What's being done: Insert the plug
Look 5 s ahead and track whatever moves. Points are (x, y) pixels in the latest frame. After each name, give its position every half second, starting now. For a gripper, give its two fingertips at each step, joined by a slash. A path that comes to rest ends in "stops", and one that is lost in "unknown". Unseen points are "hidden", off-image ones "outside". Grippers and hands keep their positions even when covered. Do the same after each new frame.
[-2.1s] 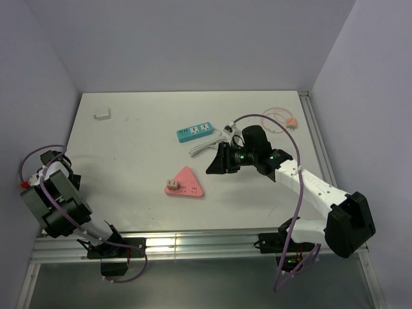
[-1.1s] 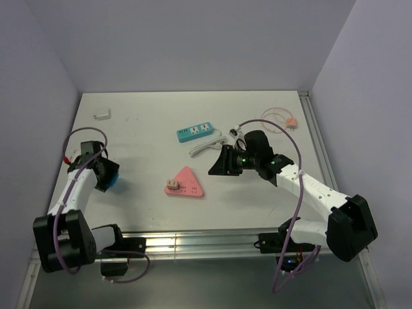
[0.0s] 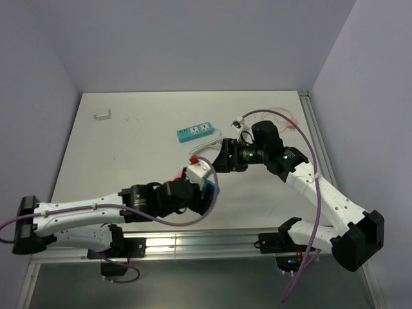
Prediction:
blue plug adapter: (210, 190) (220, 194) (218, 200) (216, 199) (218, 199) stops
robot's left gripper: (201, 186)/(215, 197) (209, 188)/(221, 201) (208, 193)/(218, 209) (194, 185)/(210, 207) (198, 192)/(206, 206) (204, 199)/(209, 209) (209, 197)/(213, 207) (213, 204)/(214, 206) (211, 204)/(211, 205) (209, 204)/(209, 204) (205, 195)/(208, 212)
robot's right gripper: (209, 170)/(220, 169) (215, 188)/(224, 187) (211, 199)/(213, 199) (213, 197)/(214, 196) (216, 197)/(217, 196) (219, 199)/(220, 197) stops

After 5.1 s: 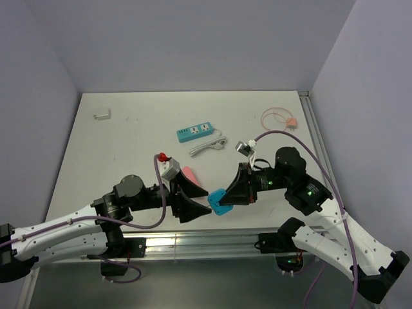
blue plug adapter: (220, 201) (219, 206) (218, 207) (217, 205) (217, 203) (219, 199) (224, 191) (226, 188) (227, 186) stops
pink triangular power strip: (185, 184) (185, 184) (185, 184) (185, 184) (185, 184) (185, 184) (185, 184) (186, 185) (191, 189) (196, 193) (198, 194)
beige plug adapter: hidden hidden hidden hidden hidden hidden (173, 185) (176, 187) (186, 193) (197, 200) (200, 201)
robot's left gripper: (208, 193)/(211, 209) (211, 193)/(212, 203) (211, 199)/(211, 202) (210, 197)/(210, 200) (210, 195)/(211, 198) (200, 172)/(209, 180) (158, 155)/(160, 154) (162, 174)/(162, 174) (171, 186)/(171, 186) (192, 199)/(192, 199) (173, 185)/(185, 180)
robot's right gripper: (219, 201)/(219, 199) (217, 206)/(217, 204) (215, 206)/(215, 204) (211, 209)/(211, 203) (207, 209)/(207, 206) (208, 203)/(209, 201) (219, 192)/(222, 192) (220, 187)/(223, 188) stops

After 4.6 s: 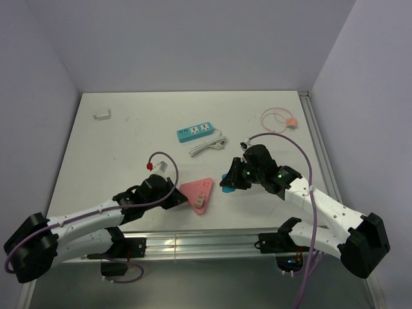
blue plug adapter: (228, 183) (227, 184) (226, 184) (226, 184) (222, 183) (218, 180) (214, 178) (209, 175) (205, 171) stops
pink triangular power strip: (198, 194) (198, 194) (198, 194) (201, 193) (203, 193) (204, 197) (194, 187) (192, 186) stops
beige plug adapter: (200, 201) (200, 201) (200, 201) (202, 201) (206, 201) (207, 205) (201, 198) (199, 196) stops
robot's left gripper: (187, 198)/(187, 198) (171, 185)/(184, 180) (179, 190)/(190, 186) (183, 192)/(193, 188) (190, 186)/(194, 184) (191, 194)/(195, 192) (180, 185)/(184, 184) stops
robot's right gripper: (221, 184)/(224, 184) (220, 185)/(223, 185) (220, 185)/(222, 186) (219, 186)/(222, 186) (218, 185)/(221, 186) (212, 182)/(216, 182) (208, 181)/(211, 181) (201, 175)/(204, 175) (198, 172)/(201, 173) (197, 174)/(200, 175) (196, 175)/(199, 176)

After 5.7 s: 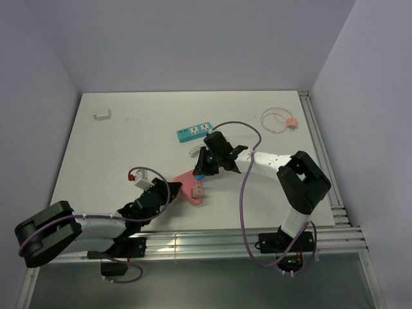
blue plug adapter: (200, 172) (196, 168) (194, 166) (194, 166) (196, 167) (202, 170) (207, 171) stops
pink triangular power strip: (189, 186) (187, 183) (188, 181) (189, 182) (191, 183) (196, 185) (200, 188) stops
beige plug adapter: (197, 191) (196, 185) (197, 183) (198, 184) (200, 185) (204, 188) (207, 192) stops
robot's left gripper: (177, 185)/(181, 183) (176, 184)/(179, 181) (178, 186)/(181, 182) (178, 188)/(182, 184) (181, 188)/(185, 184) (184, 189)/(188, 186) (187, 192)/(191, 189) stops
robot's right gripper: (194, 174)/(197, 174) (190, 170)/(193, 170) (190, 170)/(193, 170) (189, 170)/(192, 170) (187, 171)/(196, 169) (192, 173)/(202, 171) (200, 172)/(207, 171) (205, 175)/(211, 175) (205, 176)/(209, 175) (201, 175)/(205, 175) (192, 171)/(212, 170)

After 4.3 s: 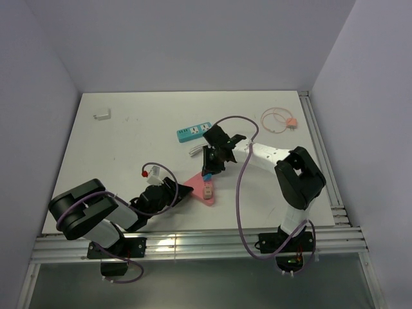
blue plug adapter: (207, 173) (208, 171) (209, 171) (210, 170) (210, 170) (210, 171) (227, 172) (243, 174) (255, 175) stops
pink triangular power strip: (201, 188) (202, 187) (202, 187) (202, 186) (203, 186) (203, 186) (217, 186) (232, 186) (242, 186) stops
beige plug adapter: (207, 192) (208, 191) (208, 191) (209, 190) (210, 190) (210, 190) (222, 191) (235, 191) (244, 192) stops
robot's left gripper: (188, 192)/(192, 189) (188, 189)/(192, 186) (189, 189)/(192, 186) (188, 190)/(199, 182) (167, 198)/(180, 189) (151, 187)/(167, 178) (149, 183)/(167, 174) (155, 177)/(176, 170) (157, 139)/(177, 130) (173, 125)/(193, 127) (186, 119)/(201, 130)
robot's right gripper: (204, 177)/(207, 177) (192, 170)/(209, 170) (200, 166)/(220, 165) (220, 167)/(240, 167) (204, 172)/(218, 169) (173, 182)/(183, 180) (186, 187)/(196, 186) (211, 182)/(221, 182) (207, 147)/(223, 147) (255, 109)/(270, 118) (280, 111)/(296, 120)

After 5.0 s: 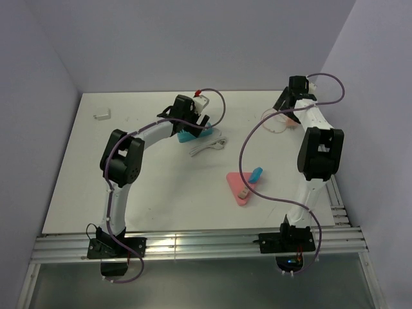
teal power strip with white cord: (195, 132) (195, 132) (195, 132) (195, 132) (194, 137) (190, 151) (190, 170) (191, 174) stops
pink charger with cable: (292, 122) (292, 122) (291, 122) (287, 120) (275, 117) (253, 113) (230, 124) (222, 136) (218, 145) (215, 148) (210, 152)
robot's left gripper: (186, 120)/(201, 130) (185, 117)/(200, 128) (183, 114)/(198, 124) (182, 115)/(198, 124) (184, 125)/(199, 129) (187, 145)/(191, 144) (183, 174)/(196, 172) (188, 153)/(204, 151) (201, 146)/(213, 142) (205, 147)/(211, 144) (202, 148)/(207, 145)
robot's right gripper: (280, 111)/(295, 120) (286, 117)/(301, 124) (284, 121)/(295, 126) (283, 120)/(291, 125) (274, 121)/(282, 126) (249, 110)/(258, 115) (223, 127)/(232, 129) (217, 137)/(226, 140) (212, 148)/(220, 149) (212, 151)/(220, 149) (205, 155)/(214, 152)

